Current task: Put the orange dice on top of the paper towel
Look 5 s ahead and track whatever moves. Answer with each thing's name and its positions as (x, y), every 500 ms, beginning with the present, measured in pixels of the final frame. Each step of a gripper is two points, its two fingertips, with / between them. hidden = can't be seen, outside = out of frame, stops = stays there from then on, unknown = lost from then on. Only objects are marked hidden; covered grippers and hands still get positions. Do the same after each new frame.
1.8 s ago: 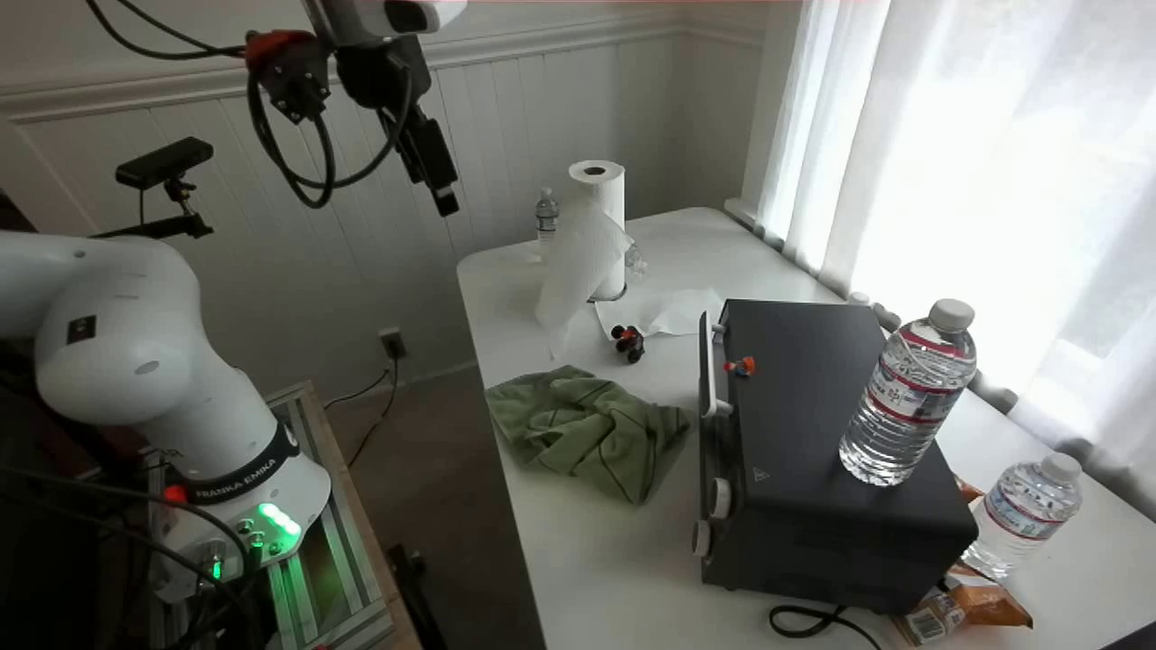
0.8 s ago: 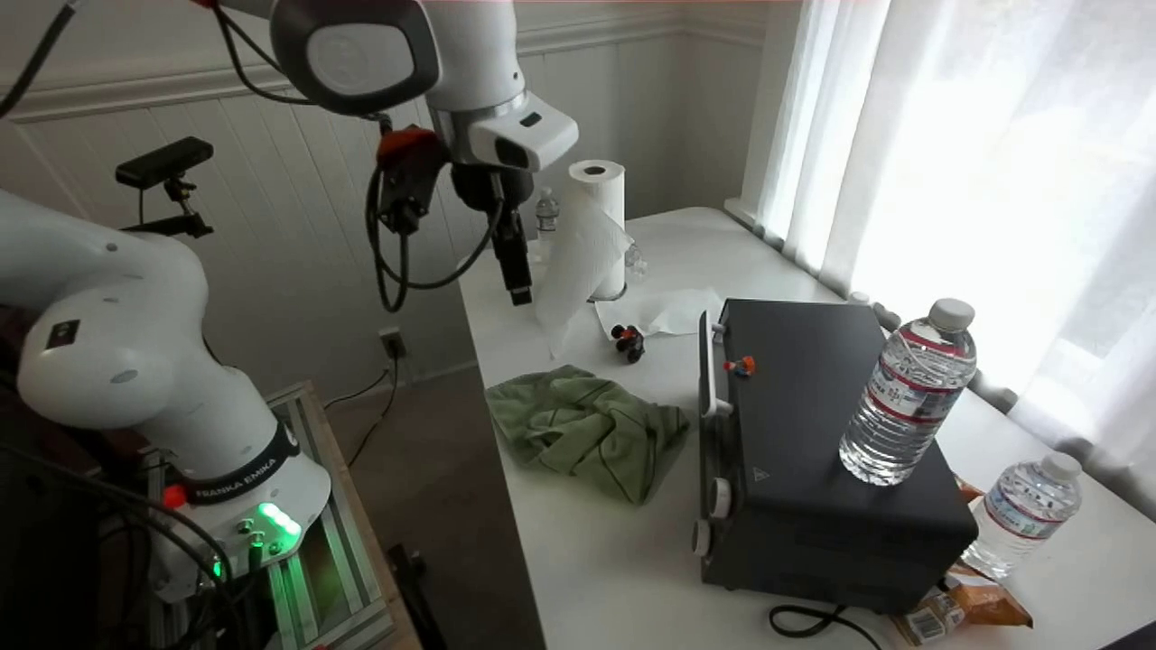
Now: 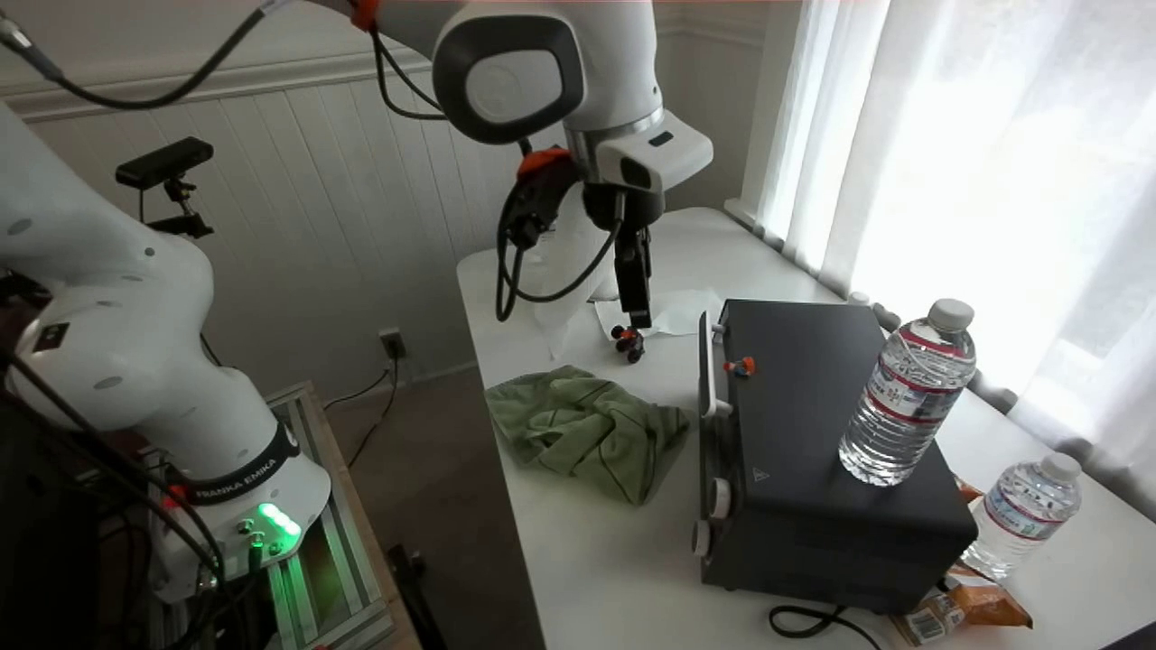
small orange dice: (741, 367) (741, 367) (741, 367) (741, 367) (741, 367) (741, 367) (741, 366) (741, 365) (740, 364) (740, 359) (729, 341)
gripper: (643, 326)/(644, 280) (657, 334)/(657, 289) (691, 345)/(693, 301) (745, 350)/(743, 308) (764, 365)/(761, 332) (766, 372)/(764, 349) (758, 374)/(756, 351) (758, 369)/(757, 355) (756, 370)/(755, 357) (758, 367)/(757, 359) (751, 347)/(750, 340)

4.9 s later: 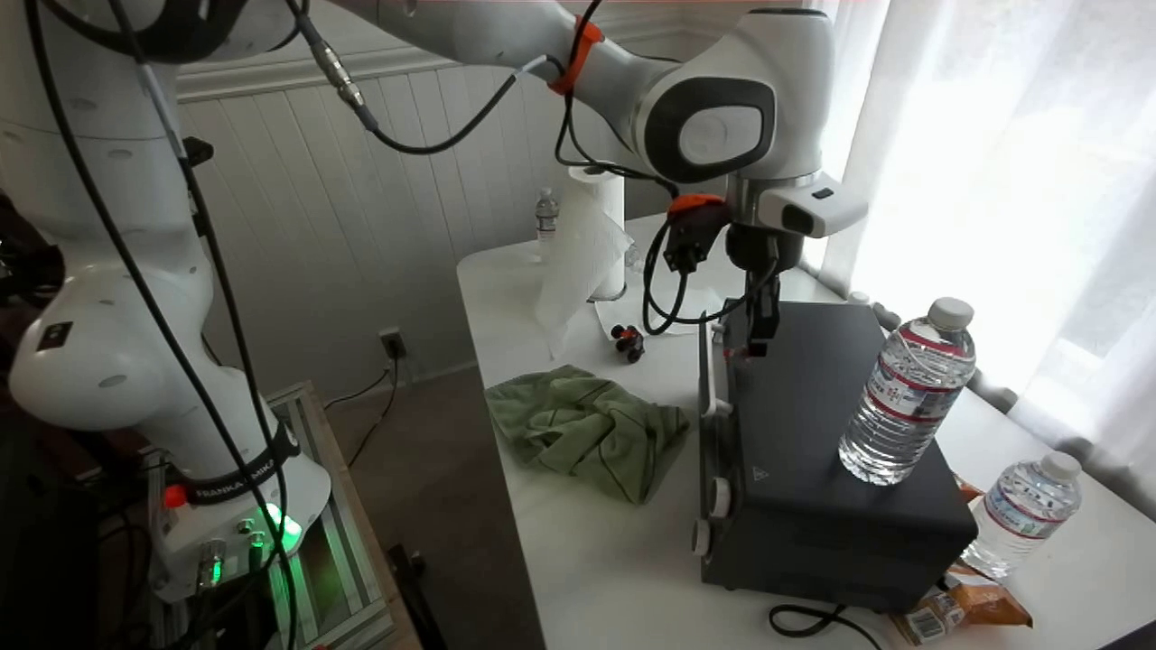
small orange dice: (742, 350) (692, 315) (641, 279) (622, 281) (609, 288) (590, 302) (596, 294) (613, 283) (621, 283) (630, 285) (645, 299)
gripper: (758, 357)/(757, 350) (715, 310)/(714, 303) (654, 274)/(652, 268) (649, 274)/(646, 268) (640, 278)/(637, 273) (603, 301)/(600, 296) (606, 297)/(603, 293) (631, 274)/(629, 270) (638, 281)/(636, 277) (641, 284)/(640, 280) (656, 300)/(655, 295)

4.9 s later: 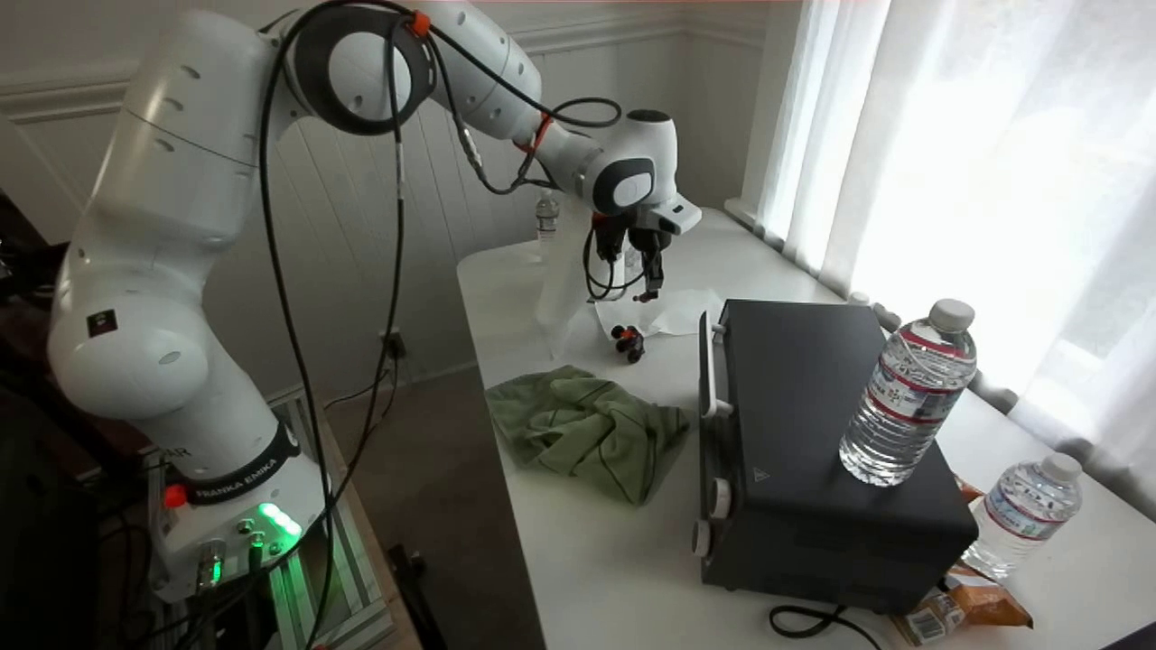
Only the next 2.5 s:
gripper: (653, 297)/(651, 293) (658, 305)/(657, 300) (661, 311)/(659, 300) (670, 302)/(666, 280) (661, 286)/(649, 266) (648, 266)/(626, 249)

